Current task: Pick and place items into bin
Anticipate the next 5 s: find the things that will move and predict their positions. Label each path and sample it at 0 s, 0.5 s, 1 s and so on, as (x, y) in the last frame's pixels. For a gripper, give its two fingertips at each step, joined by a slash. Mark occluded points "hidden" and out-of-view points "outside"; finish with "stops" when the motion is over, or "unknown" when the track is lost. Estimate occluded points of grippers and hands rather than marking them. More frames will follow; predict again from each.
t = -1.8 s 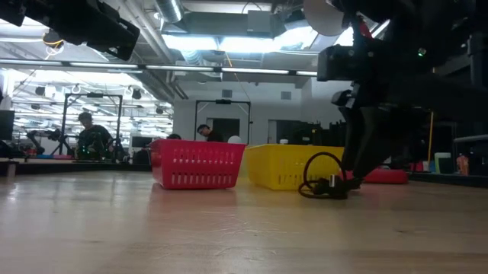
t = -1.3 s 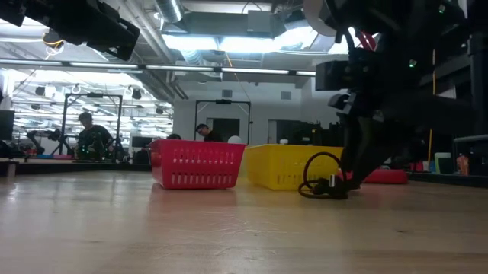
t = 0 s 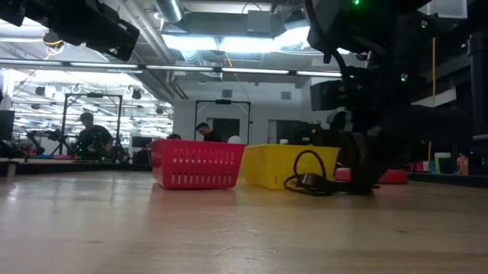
coiled black cable: (326, 178) (349, 180) (324, 103) (319, 61) (309, 27) (288, 43) (262, 84) (259, 104) (256, 124) hidden hidden
robot's left gripper: (130, 40)/(129, 40) (130, 40)/(129, 40) (130, 40)/(130, 40) (130, 39)/(130, 39) (134, 31)/(134, 31) (134, 31)/(133, 31) (134, 32)/(133, 32) (133, 33)/(133, 33) (133, 33)/(133, 33) (133, 33)/(133, 33) (139, 37)/(138, 37)
robot's right gripper: (360, 211)/(358, 209) (382, 204)/(382, 204) (360, 144)/(360, 144) (323, 74)/(323, 74) (305, 38)/(305, 38) (290, 65)/(290, 65) (264, 103)/(264, 103) (254, 127)/(255, 127) (261, 139)/(261, 139) (263, 145)/(264, 145) (260, 142)/(262, 141)

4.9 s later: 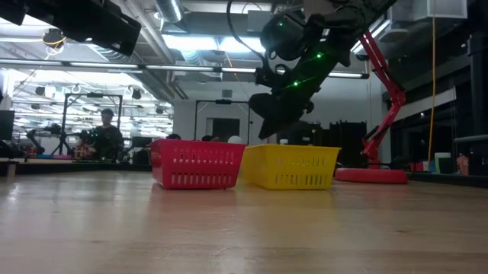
robot's left gripper: (134, 34)/(134, 34) (145, 28)/(144, 28) (129, 42)/(129, 42) (123, 42)/(123, 42) (132, 59)/(132, 58) (131, 62)/(131, 62) (132, 64)/(132, 64) stops
robot's right gripper: (261, 143)/(263, 143) (256, 110)/(256, 110) (280, 90)/(280, 90) (310, 59)/(310, 59) (335, 42)/(335, 42) (375, 36)/(375, 36) (389, 49)/(389, 49) (389, 63)/(389, 63) (389, 63)/(389, 63) (389, 59)/(389, 59) (400, 63)/(400, 63)

